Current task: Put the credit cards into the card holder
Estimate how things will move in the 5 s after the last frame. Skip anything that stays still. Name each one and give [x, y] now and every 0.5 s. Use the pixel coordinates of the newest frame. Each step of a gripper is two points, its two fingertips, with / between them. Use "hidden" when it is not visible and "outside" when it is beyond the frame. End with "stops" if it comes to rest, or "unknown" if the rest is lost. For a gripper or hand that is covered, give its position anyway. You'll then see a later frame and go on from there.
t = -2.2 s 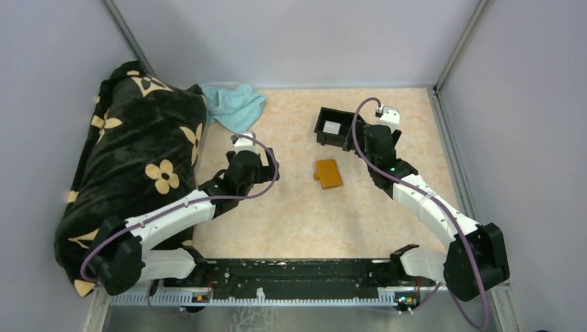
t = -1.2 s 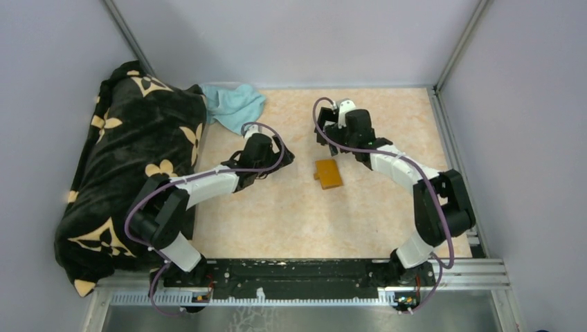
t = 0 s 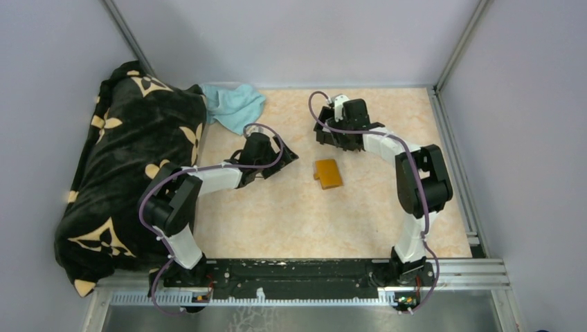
black open box: [337, 129] [337, 135] [324, 137] [306, 140] [289, 148] [279, 155] stops
robot's left gripper: [280, 167]/[296, 156] [274, 171]/[290, 159] [269, 172]/[284, 159] [262, 178]/[278, 165] [256, 183]/[272, 169] [249, 189]/[264, 175] [245, 191]/[261, 176] [241, 186]/[257, 173] [245, 182]/[261, 172] stops
robot's right gripper: [335, 139]/[345, 135] [330, 138]/[332, 137] [320, 138]/[322, 137] [299, 142]/[301, 141] [278, 150]/[279, 148] [269, 160]/[271, 159] [264, 171]/[270, 167] [259, 167]/[269, 160] [264, 148]/[277, 140] [267, 146]/[279, 139] [267, 151]/[278, 145]

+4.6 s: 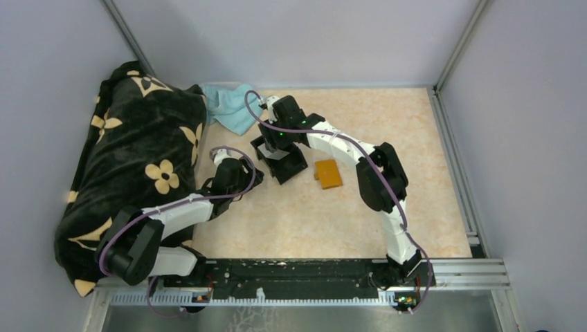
robot's left gripper: [248, 181]/[261, 172] [250, 180]/[259, 173] [255, 175]/[264, 169] [256, 174]/[265, 167] [256, 173]/[266, 167] [257, 173]/[266, 167] [258, 172]/[267, 166] [259, 172]/[267, 166] [259, 172]/[267, 166] [258, 173]/[267, 167] [251, 174]/[263, 166]
robot's right gripper: [267, 148]/[278, 141] [268, 152]/[279, 146] [268, 150]/[277, 146] [267, 149]/[274, 145] [265, 147]/[273, 143] [265, 148]/[276, 142] [265, 147]/[273, 143] [265, 147]/[272, 144] [265, 146]/[270, 144] [269, 146]/[271, 144] [282, 136]/[282, 136]

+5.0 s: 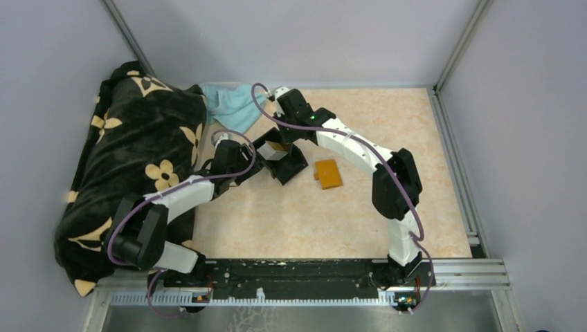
black credit card: [286, 146] [299, 164] [307, 198] [302, 208] [298, 211] [299, 210] [299, 208] [300, 207] stops
robot's left gripper: [250, 172]/[262, 164] [257, 163]/[275, 159] [281, 181]/[293, 187] [290, 195]/[298, 205] [294, 204]/[298, 210] [299, 210]/[299, 210] [302, 196]/[302, 196] [305, 188]/[305, 188] [308, 181]/[308, 181] [315, 171]/[315, 171] [311, 175]/[311, 175]
robot's right gripper: [284, 136]/[284, 136] [298, 156]/[298, 156] [308, 187]/[308, 187] [305, 204]/[305, 204] [299, 200]/[299, 200] [299, 199]/[299, 199] [307, 178]/[311, 176] [333, 165]/[342, 163] [339, 165]/[349, 163] stops

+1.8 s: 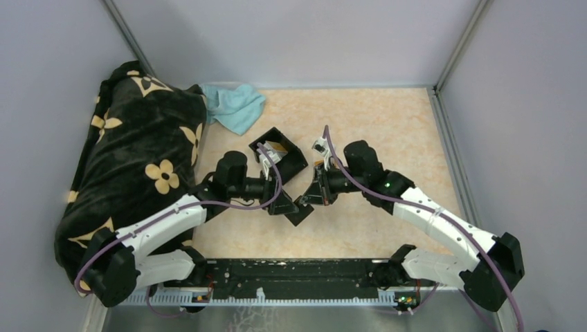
black credit card: [298, 212] [299, 210] [299, 209] [300, 207] [300, 206] [301, 204] [301, 203] [302, 202] stops
robot's left gripper: [292, 201]/[299, 210] [299, 209]/[299, 210] [301, 203]/[301, 203] [303, 192]/[303, 192] [308, 183]/[308, 183] [314, 172]/[314, 172] [311, 175]/[311, 175] [312, 175]/[312, 175] [312, 174]/[312, 174] [316, 172]/[316, 172] [312, 175]/[312, 175]
robot's right gripper: [300, 199]/[300, 199] [299, 199]/[299, 199] [301, 191]/[304, 190] [326, 166]/[334, 164] [339, 167]/[349, 165] [342, 163]/[352, 161] stops

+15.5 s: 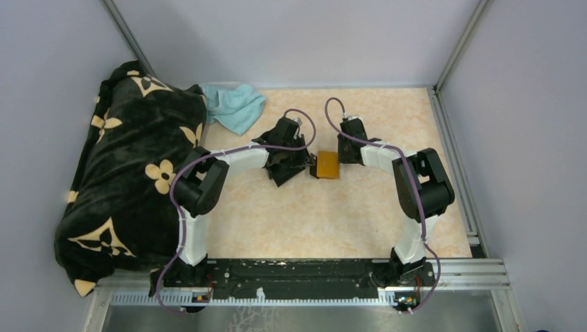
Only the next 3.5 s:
black credit card: [314, 166] [316, 166] [318, 166] [321, 165] [324, 164] [327, 164] stops
robot's left gripper: [314, 164]/[314, 164] [317, 165]/[317, 165] [319, 164]/[319, 164] [326, 160]/[326, 160] [328, 160]/[328, 160] [328, 162]/[328, 162] [330, 162]/[330, 162] [334, 163]/[334, 163]
robot's right gripper: [340, 160]/[346, 160] [340, 160]/[346, 160] [340, 160]/[346, 160] [340, 160]/[346, 160] [334, 159]/[339, 160] [332, 160]/[337, 161] [336, 164]/[342, 166] [345, 168]/[351, 171]

